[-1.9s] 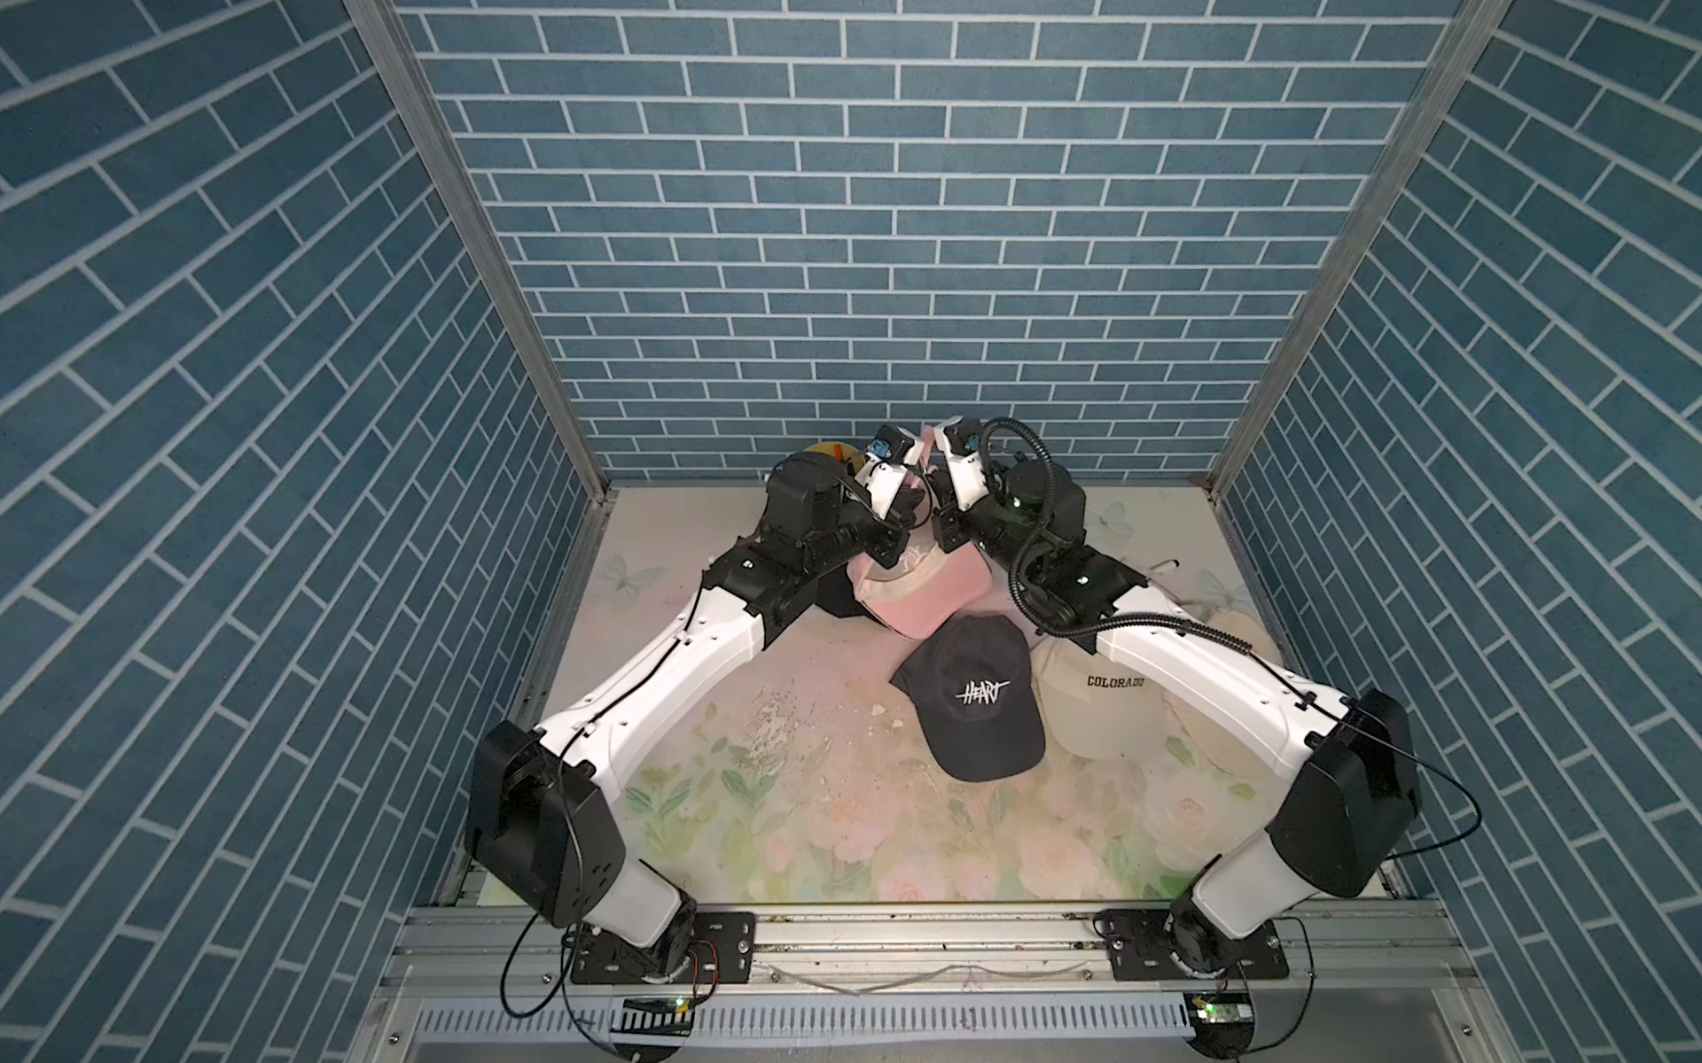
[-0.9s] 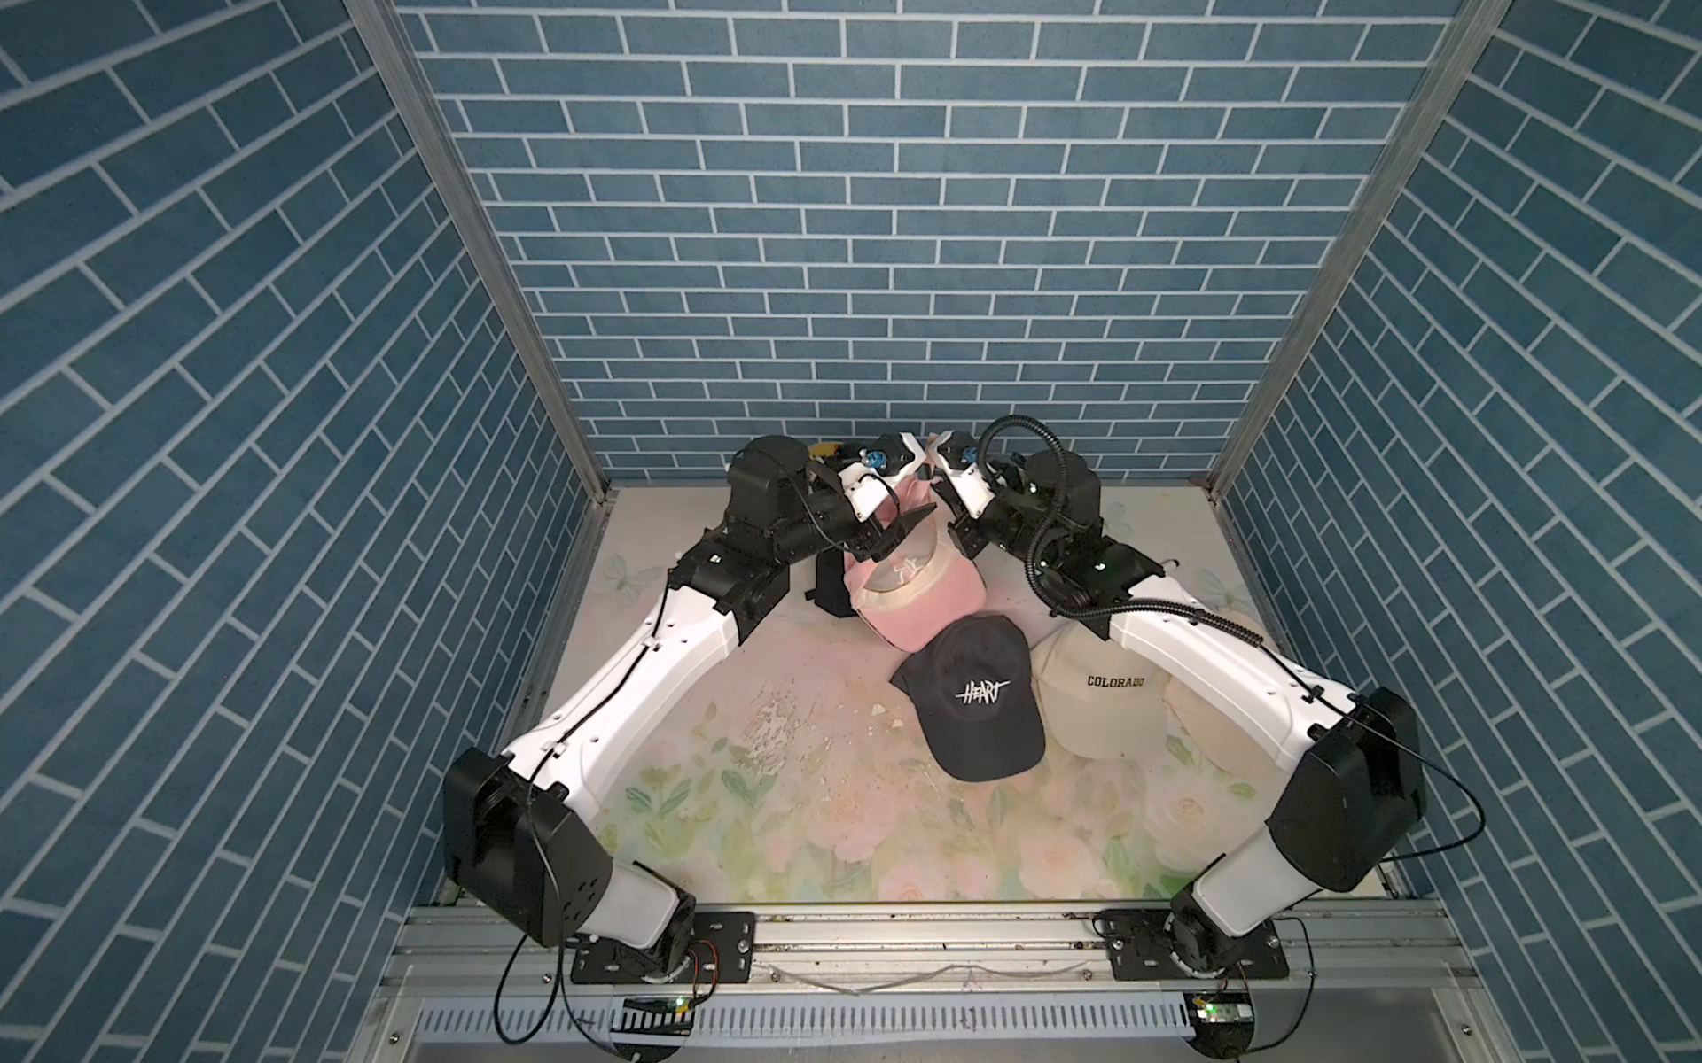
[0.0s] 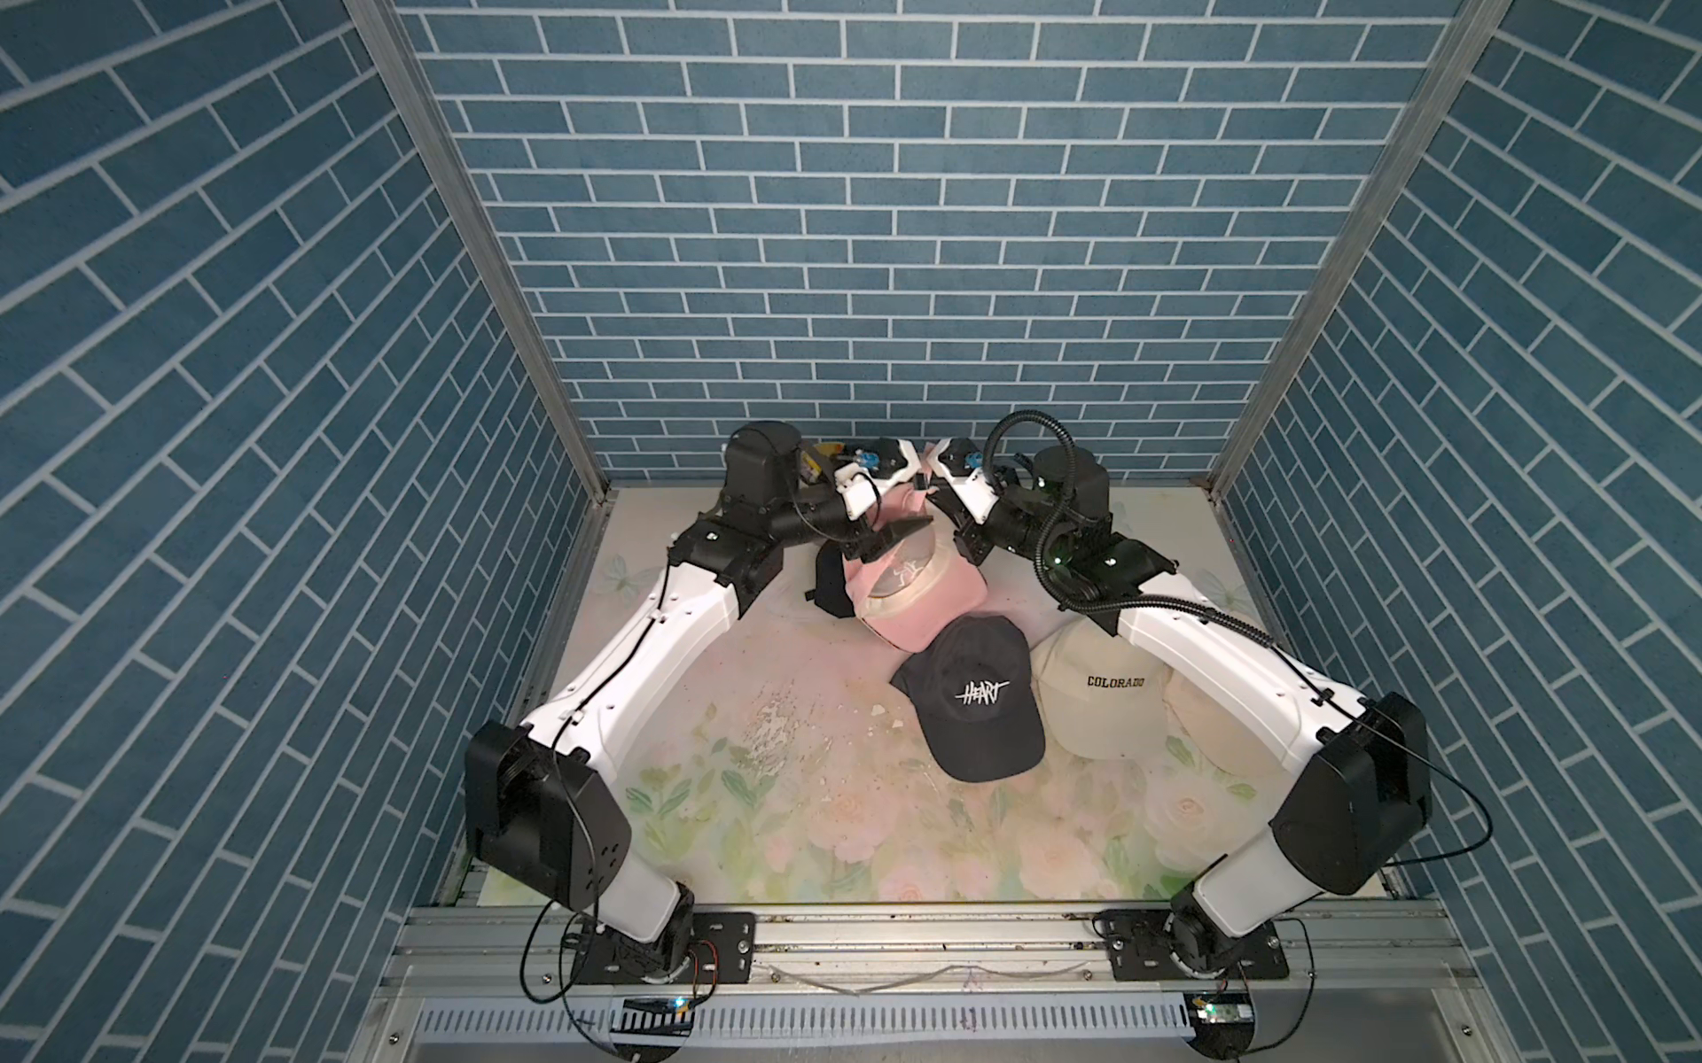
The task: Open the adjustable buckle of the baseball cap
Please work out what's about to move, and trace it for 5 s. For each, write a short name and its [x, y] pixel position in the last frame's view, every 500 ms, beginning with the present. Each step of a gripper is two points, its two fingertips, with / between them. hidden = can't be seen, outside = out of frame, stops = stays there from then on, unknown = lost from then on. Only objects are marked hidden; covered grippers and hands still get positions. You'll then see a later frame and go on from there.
pink baseball cap: [915, 574] [910, 571] [912, 577] [915, 570] [919, 562] [944, 542] [939, 542] [957, 537] [947, 537] [949, 537] [961, 534]
robot's left gripper: [905, 464]/[928, 517] [897, 439]/[912, 481] [922, 451]/[929, 482] [929, 468]/[930, 470] [926, 478]/[927, 480] [893, 420]/[925, 454] [920, 449]/[958, 480] [954, 457]/[958, 460] [925, 454]/[961, 476] [949, 457]/[951, 458] [952, 468]/[954, 469]
robot's right gripper: [928, 492]/[929, 490] [924, 497]/[926, 495] [922, 503]/[923, 501] [936, 486]/[938, 484] [932, 482]/[934, 480] [961, 469]/[963, 467] [960, 449]/[963, 448] [965, 449]/[967, 448] [963, 445]/[965, 444] [962, 452]/[964, 452] [977, 447]/[980, 447]

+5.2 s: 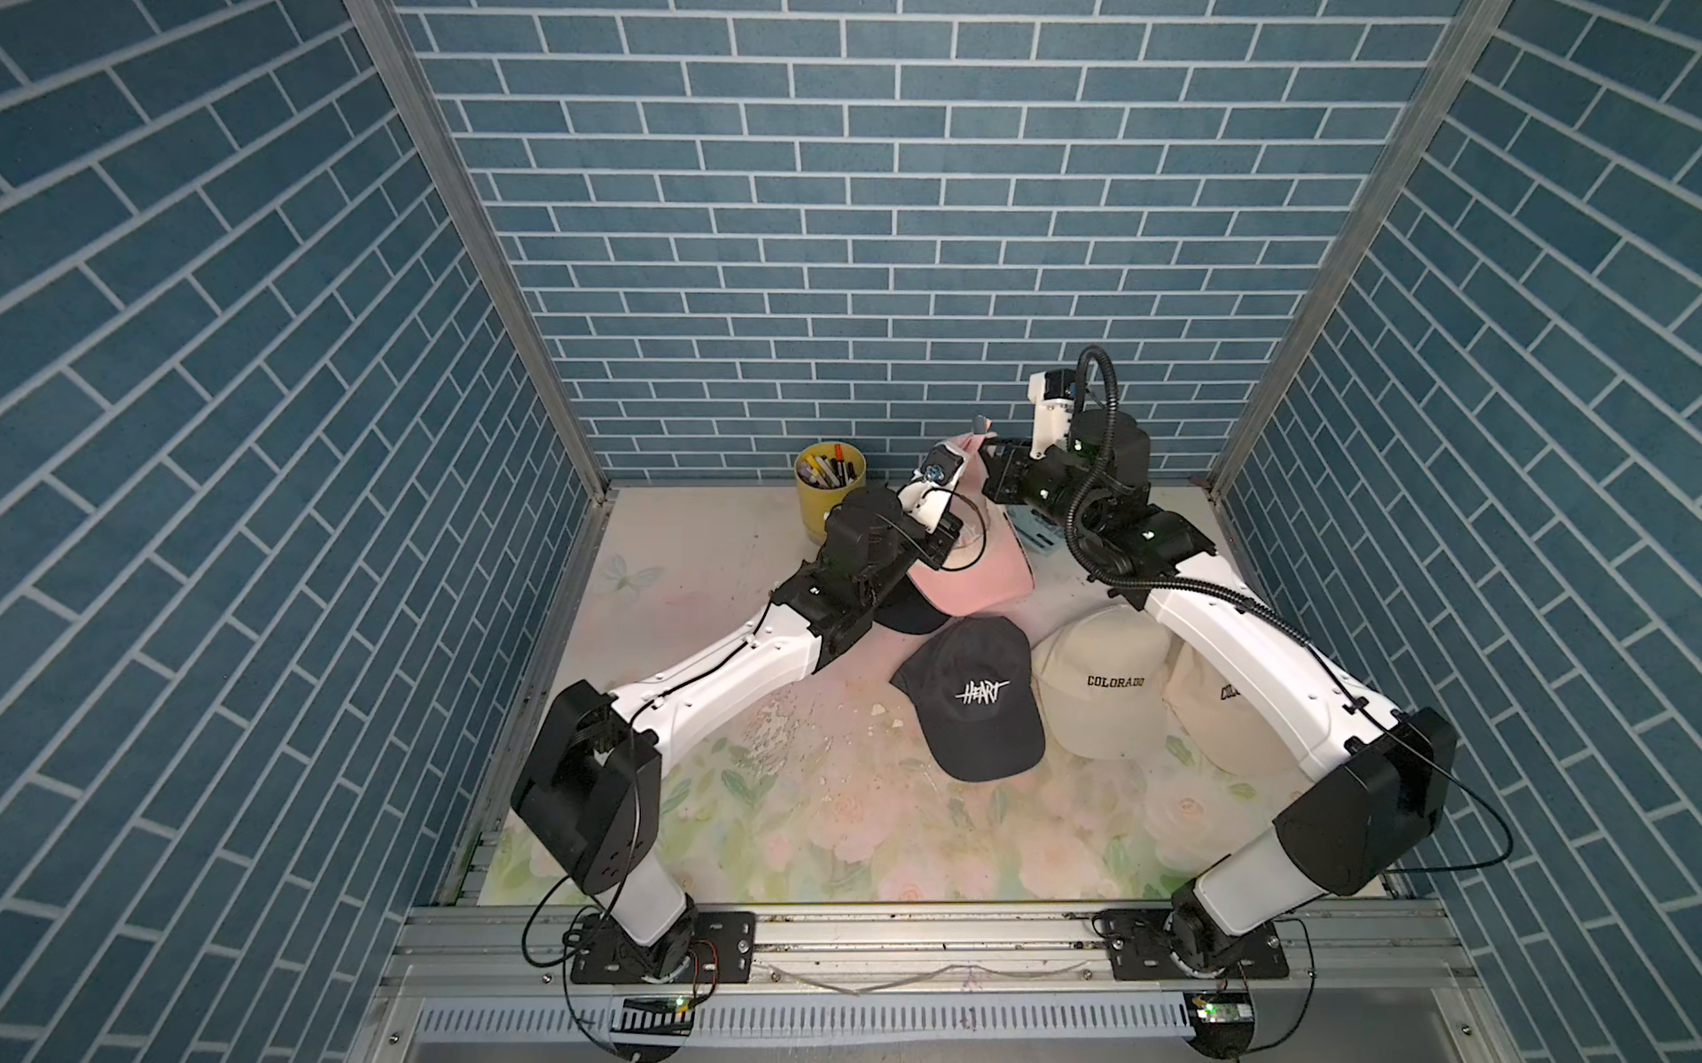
pink baseball cap: [968, 531] [981, 508] [964, 525] [944, 529] [949, 529] [930, 547] [898, 640] [865, 667] [861, 672] [857, 691] [850, 696]
robot's left gripper: [951, 482]/[954, 484] [939, 507]/[943, 510] [883, 491]/[927, 514] [941, 558]/[980, 585] [943, 565]/[988, 587] [965, 563]/[968, 564] [904, 663]/[907, 665] [850, 721]/[852, 721] [854, 725]/[856, 725] [855, 721]/[857, 720] [801, 736]/[841, 716]
robot's right gripper: [983, 441]/[985, 441] [1009, 420]/[1011, 420] [993, 424]/[996, 425] [987, 427]/[990, 428] [978, 425]/[982, 426] [970, 433]/[973, 434] [895, 488]/[970, 473] [910, 500]/[984, 479] [915, 521]/[986, 498] [929, 523]/[1000, 502] [939, 520]/[1008, 501]

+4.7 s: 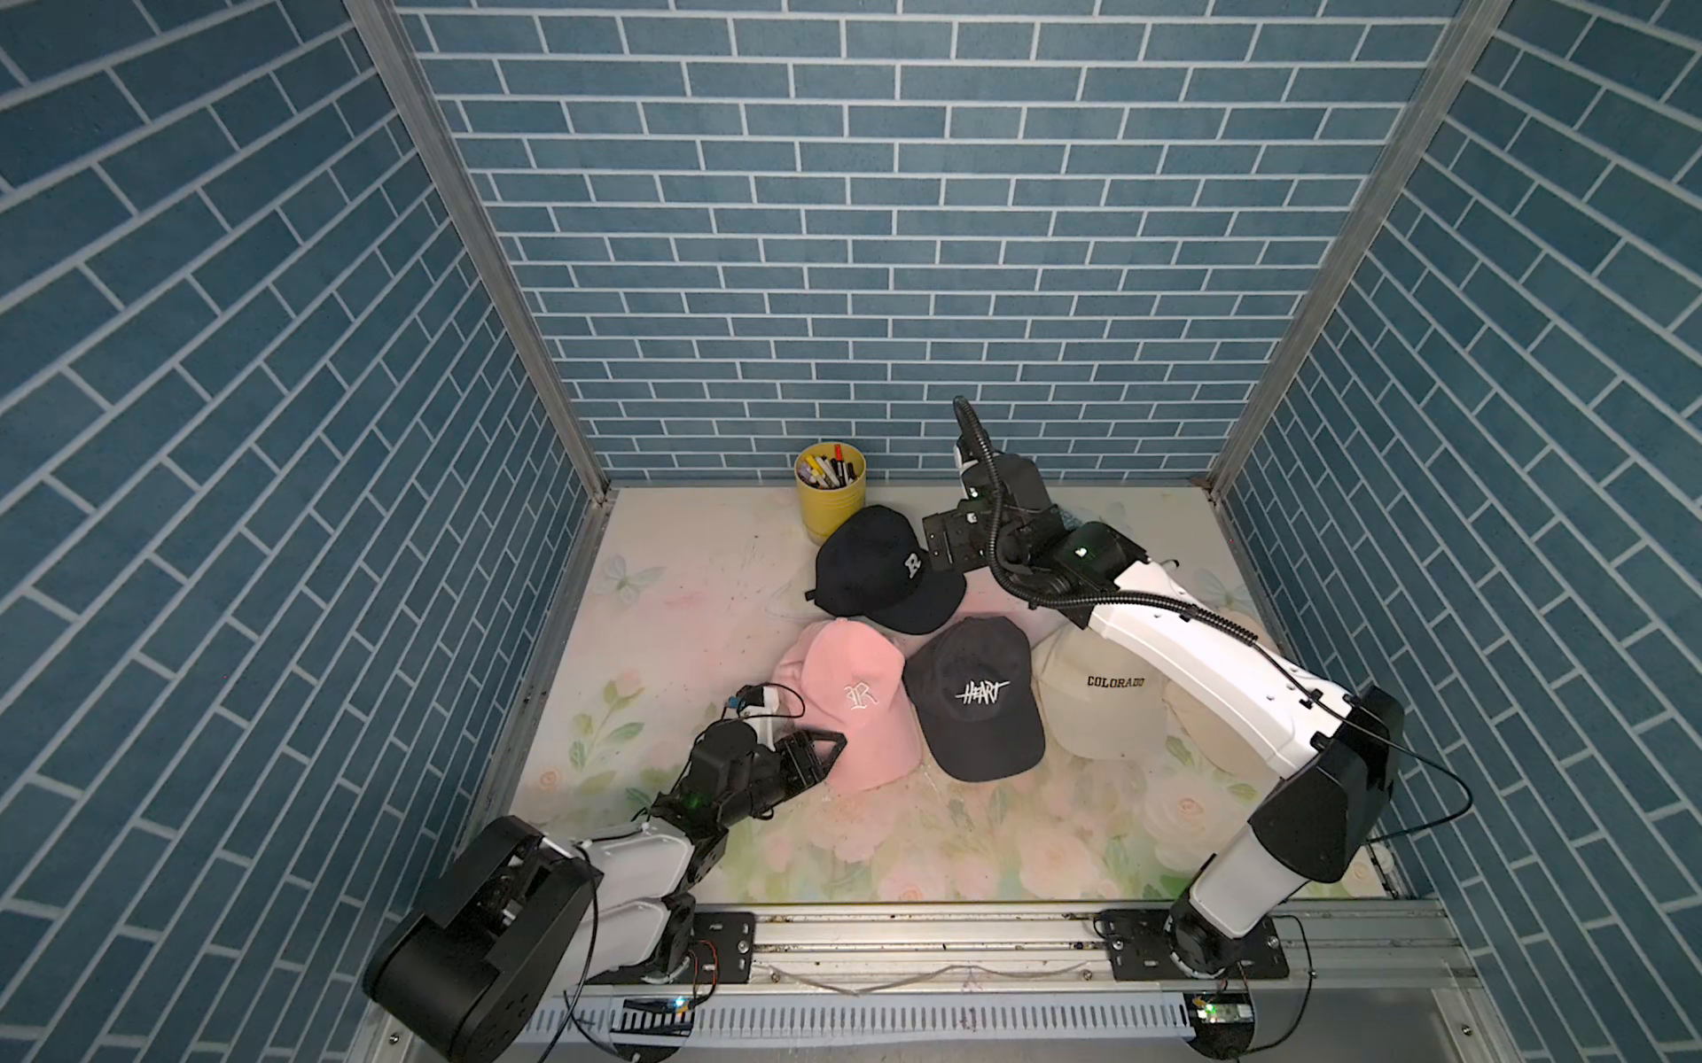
dark navy baseball cap: [883, 569] [883, 569] [883, 569] [883, 569] [883, 566] [878, 537] [889, 482] [895, 463] [894, 470] [885, 481] [875, 492]
robot's left gripper: [823, 755]/[844, 741] [768, 745]/[816, 724] [724, 658]/[785, 637] [754, 564]/[809, 556] [739, 558]/[792, 548] [746, 526]/[799, 528] [748, 518]/[796, 520] [771, 515]/[829, 542] [794, 459]/[855, 485] [829, 457]/[871, 485] [838, 441]/[843, 443]
robot's right gripper: [934, 523]/[1004, 503] [944, 521]/[1011, 503] [906, 545]/[946, 527] [882, 559]/[911, 546] [893, 555]/[894, 554] [896, 521]/[897, 520] [916, 461]/[918, 461] [945, 437]/[946, 437] [935, 462]/[936, 462] [934, 461]/[935, 461] [929, 468]/[947, 469]

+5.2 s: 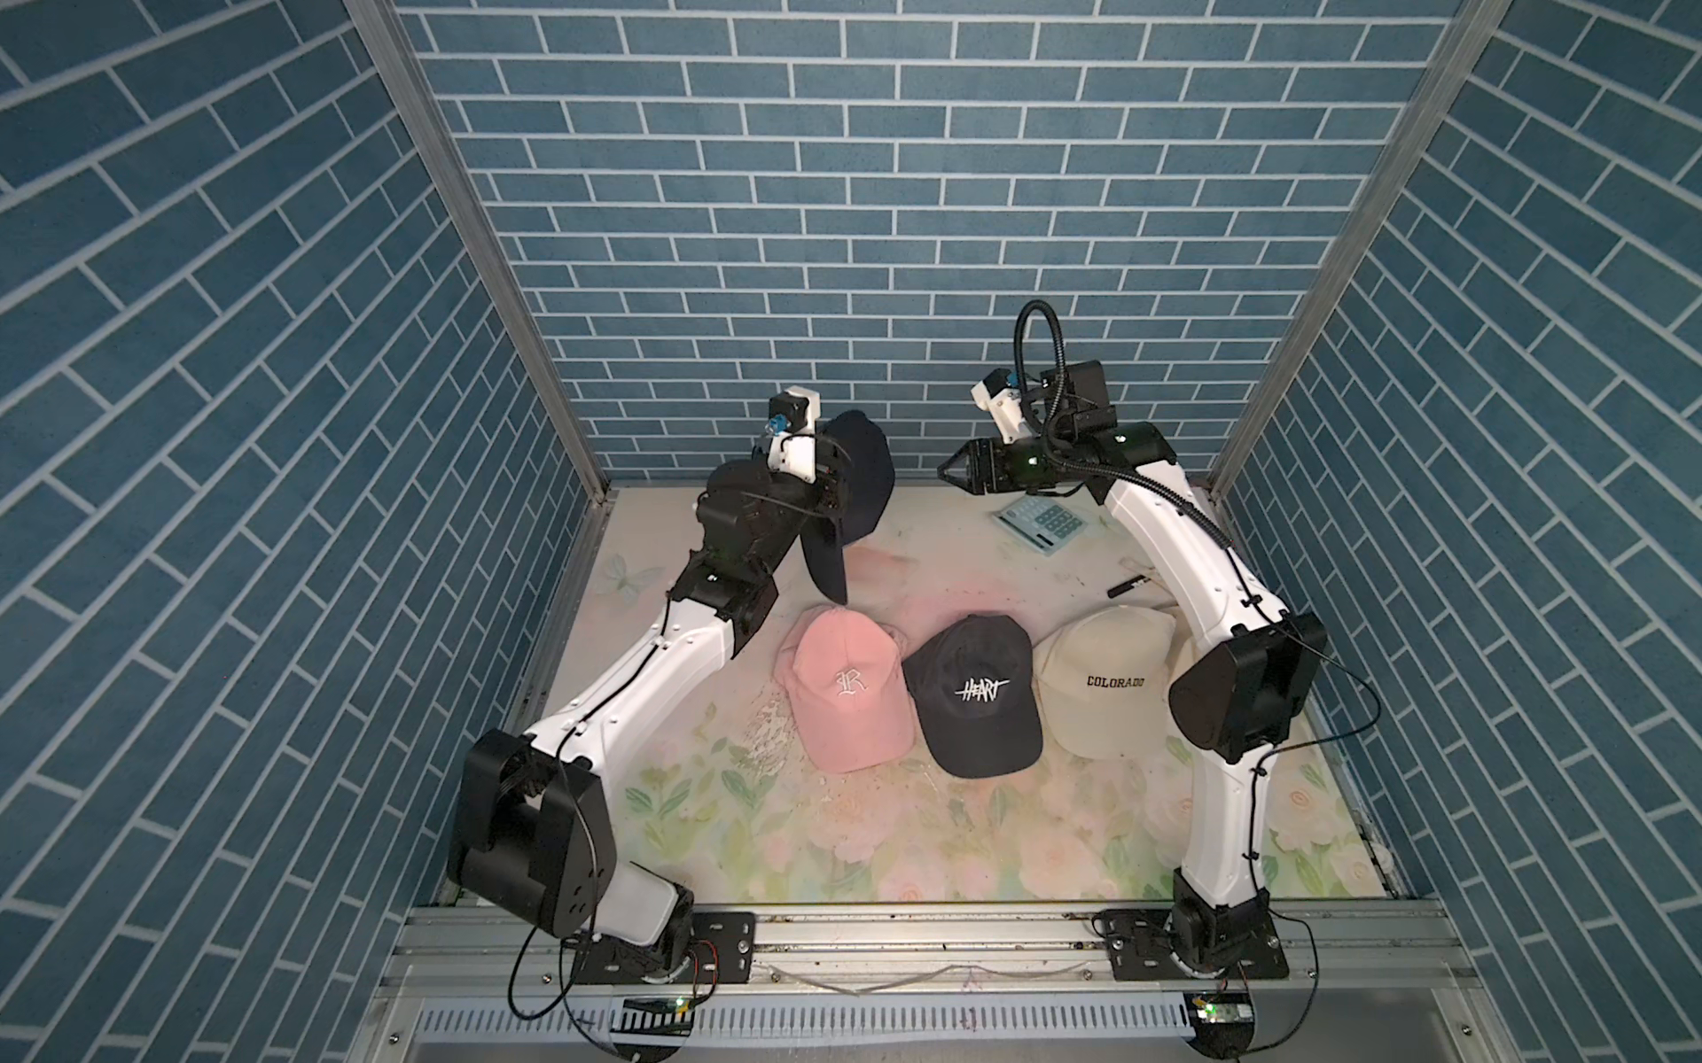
dark navy baseball cap: [843, 494] [859, 489] [870, 494] [881, 501] [890, 513] [900, 526] [909, 540] [922, 541] [932, 536] [942, 535] [957, 540]
robot's left gripper: [838, 424]/[844, 426] [852, 430]/[858, 431] [859, 434]/[864, 434] [863, 448]/[869, 448] [866, 443]/[872, 443] [888, 463]/[894, 462] [904, 483]/[910, 482] [913, 492]/[918, 493] [925, 496]/[936, 498] [883, 483]/[928, 486] [863, 445]/[902, 463]
robot's right gripper: [936, 474]/[963, 471] [899, 504]/[933, 482] [888, 497]/[929, 471] [900, 494]/[939, 469] [882, 526]/[920, 494] [901, 503]/[946, 477] [918, 490]/[953, 471] [919, 492]/[940, 477] [928, 477]/[930, 477] [945, 475]/[946, 474] [965, 478]/[966, 477]

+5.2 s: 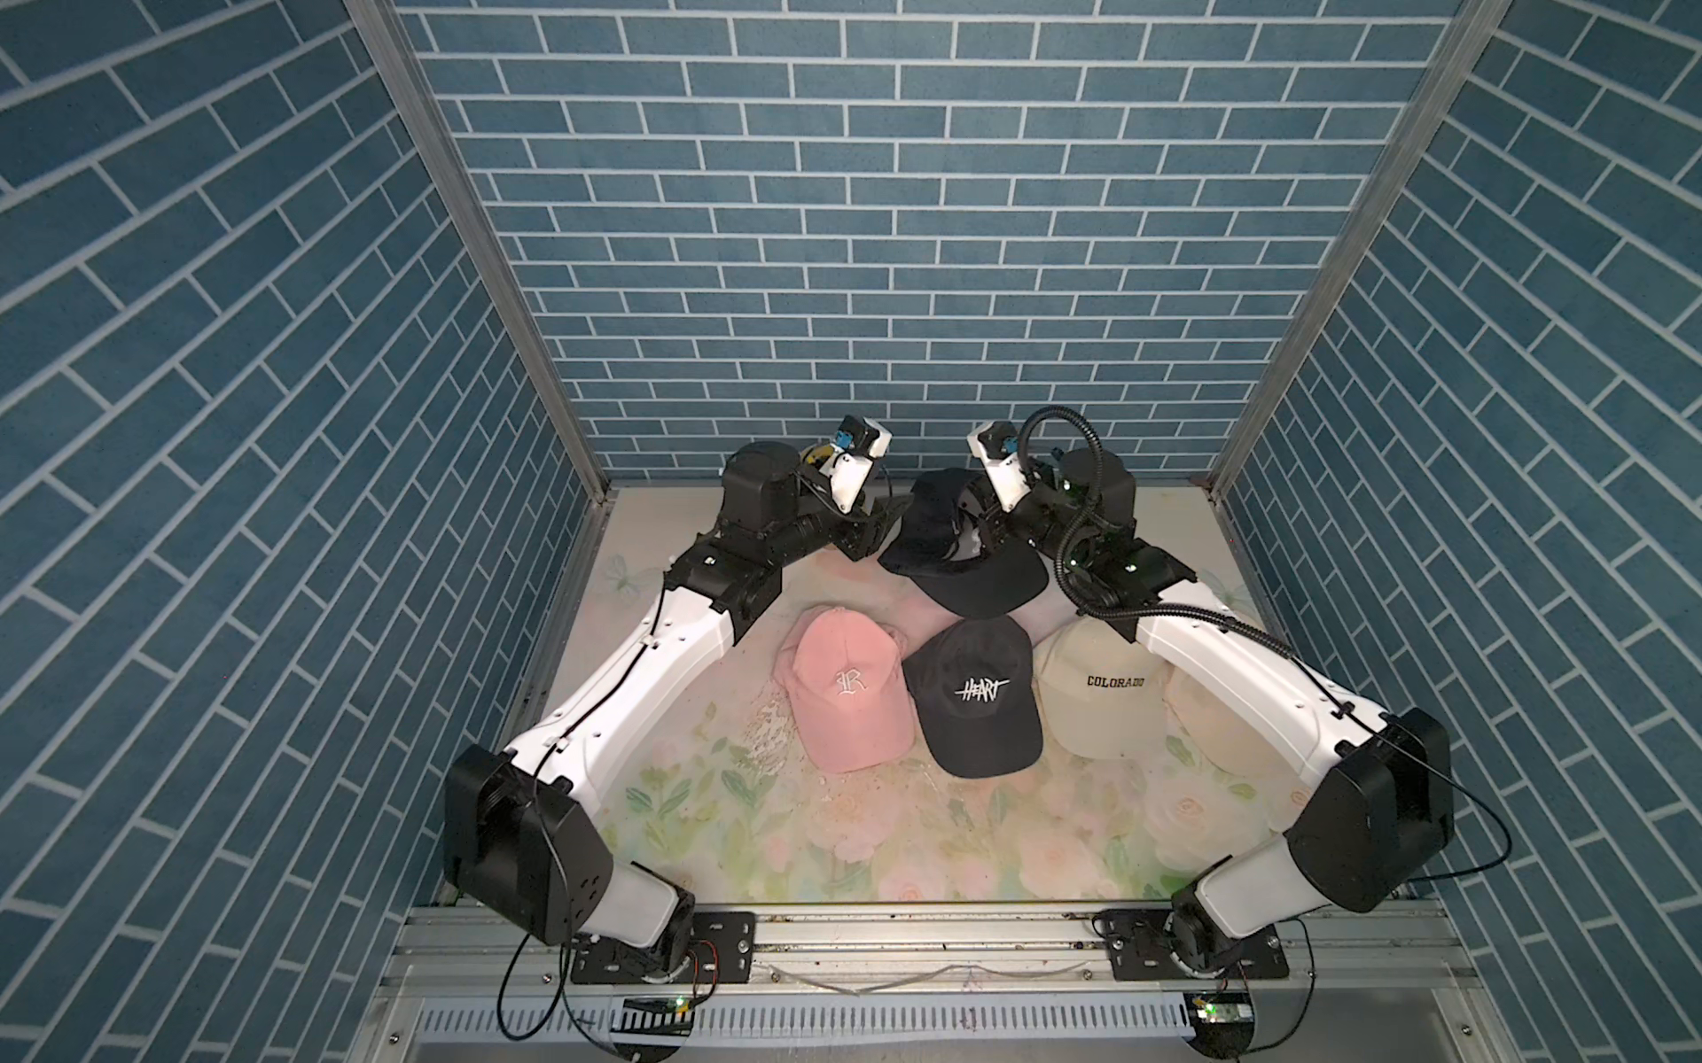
dark navy baseball cap: [963, 542] [965, 558] [965, 561] [965, 561] [966, 561] [966, 568] [961, 585] [957, 602] [934, 615] [942, 613] [953, 605]
robot's left gripper: [878, 469]/[910, 497] [932, 491]/[947, 531] [955, 523]/[959, 549] [958, 532]/[959, 543] [957, 508]/[963, 548] [973, 527]/[974, 544] [972, 536]/[972, 537] [965, 530]/[966, 532] [964, 510]/[964, 512] stops
robot's right gripper: [963, 477]/[964, 476] [954, 489]/[955, 489] [949, 495]/[950, 494] [950, 497]/[951, 497] [950, 498]/[951, 497] [950, 491]/[951, 490] [951, 493]/[952, 492] [948, 530]/[962, 514] [944, 552]/[961, 525] [949, 538]/[965, 512] [952, 537]/[962, 519]

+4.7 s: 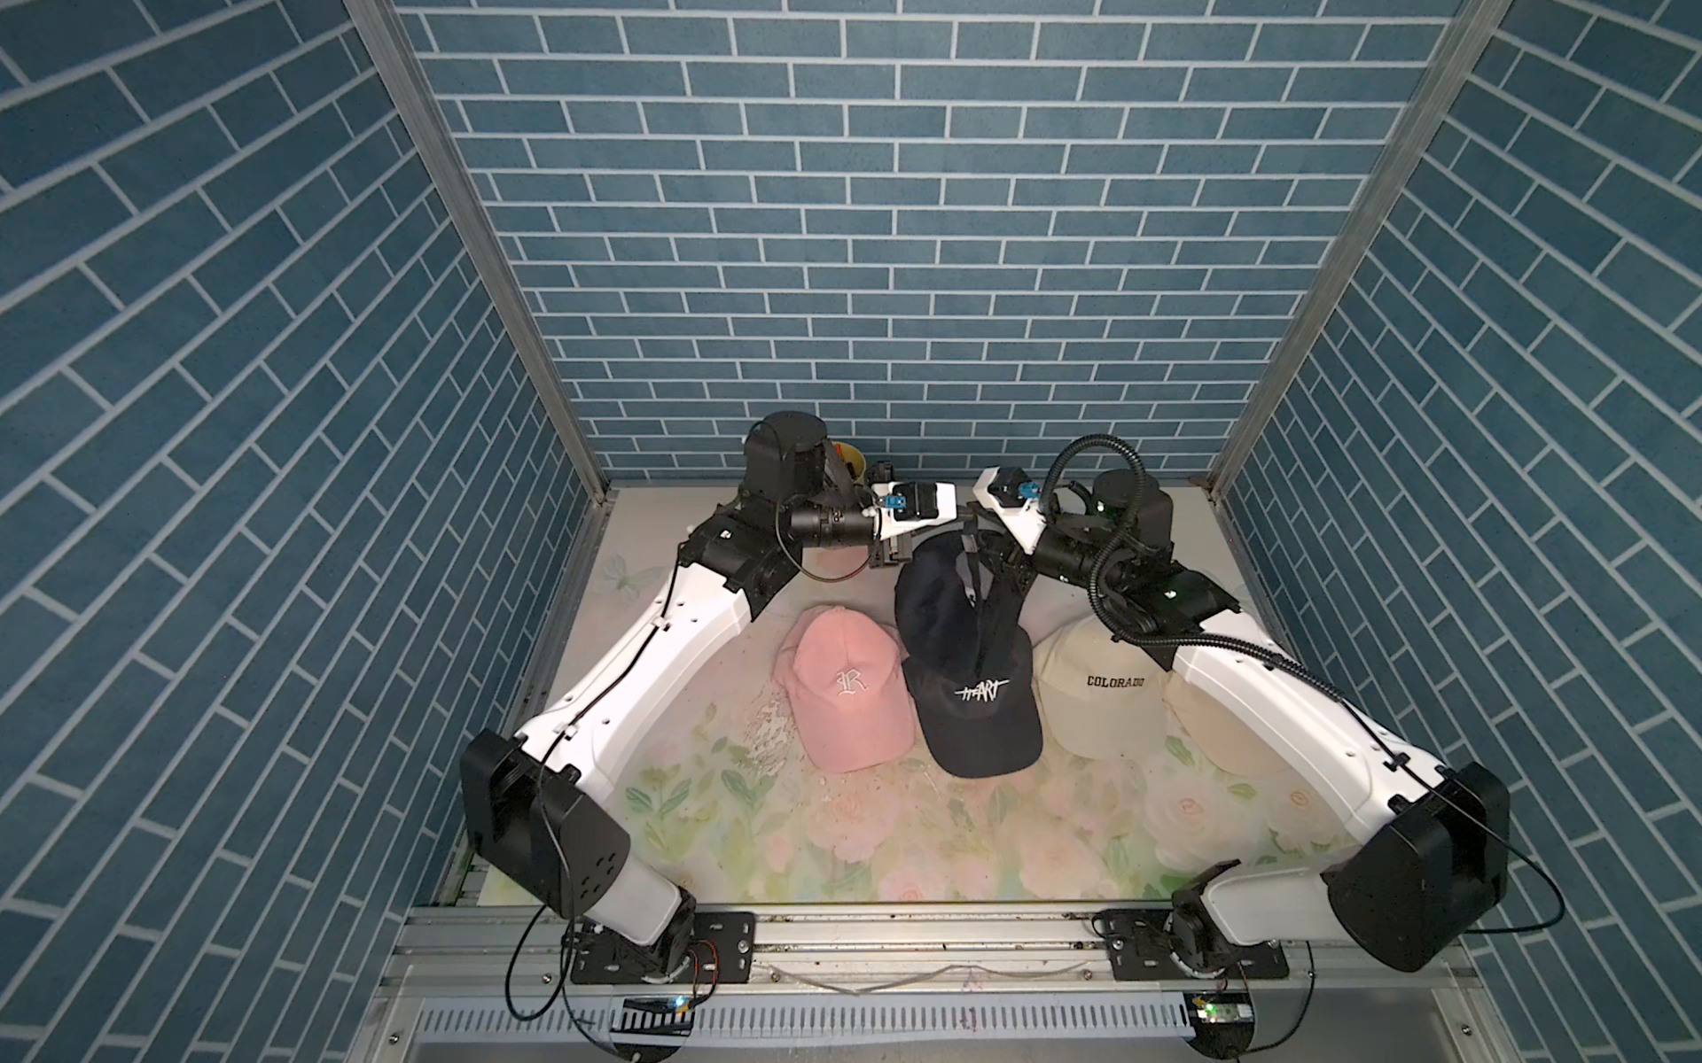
dark navy baseball cap: [957, 609] [949, 603] [955, 595] [987, 566] [987, 539] [975, 530] [962, 531] [960, 531] [965, 531] [965, 538] [957, 554]
robot's left gripper: [970, 513]/[970, 515] [973, 513]/[973, 515] [971, 507]/[971, 509] [955, 498]/[955, 499] [944, 479]/[952, 501] [949, 465]/[972, 502] [950, 469]/[974, 497] [963, 478]/[965, 480] [960, 495]/[961, 497] [913, 472]/[939, 504] [934, 457]/[944, 497]
robot's right gripper: [951, 535]/[966, 509] [957, 531]/[961, 524] [969, 516]/[970, 515] [994, 494]/[995, 493] [995, 472]/[996, 472] [987, 451]/[988, 451] [975, 457]/[976, 457] [991, 452]/[992, 452] [984, 458]/[985, 458] [974, 455]/[975, 455] [953, 487]/[954, 486]

